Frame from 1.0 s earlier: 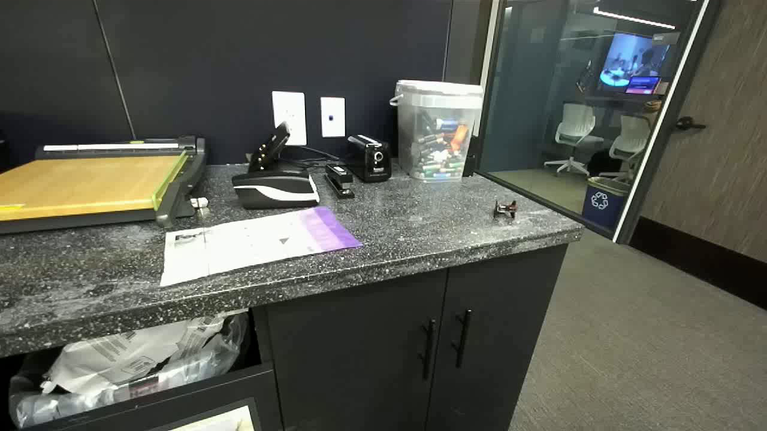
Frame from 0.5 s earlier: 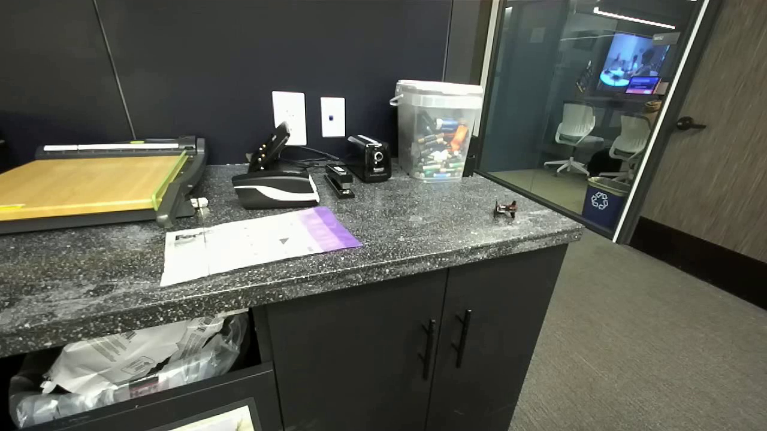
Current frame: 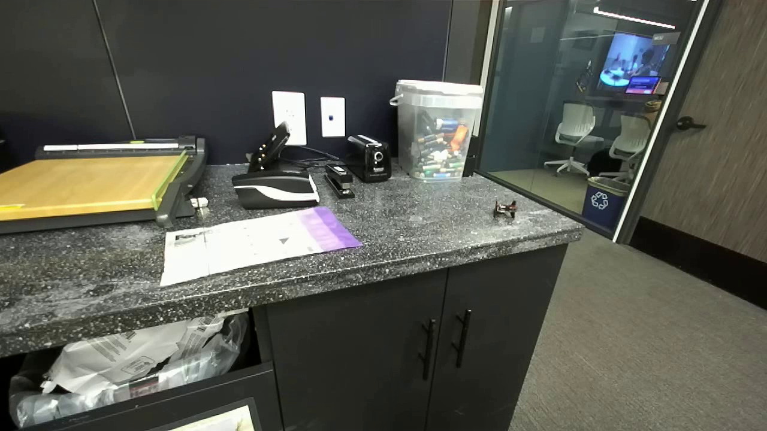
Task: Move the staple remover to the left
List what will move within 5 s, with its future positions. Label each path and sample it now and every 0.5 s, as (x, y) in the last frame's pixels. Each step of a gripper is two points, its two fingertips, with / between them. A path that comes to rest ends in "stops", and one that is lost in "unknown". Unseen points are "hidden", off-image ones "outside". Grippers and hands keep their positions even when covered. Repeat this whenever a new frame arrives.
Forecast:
black staple remover: (505, 210) (505, 210) (505, 210) (504, 210) (503, 211) (489, 208) (488, 207) (479, 197) (438, 182) (430, 196) (423, 211)
robot gripper: outside outside outside (540, 192)/(582, 188) (477, 217)/(518, 214) (463, 216)/(502, 214) (471, 210)/(505, 208) (474, 205)/(492, 207) (438, 196)/(455, 196) (426, 210)/(446, 209) (415, 224)/(437, 223)

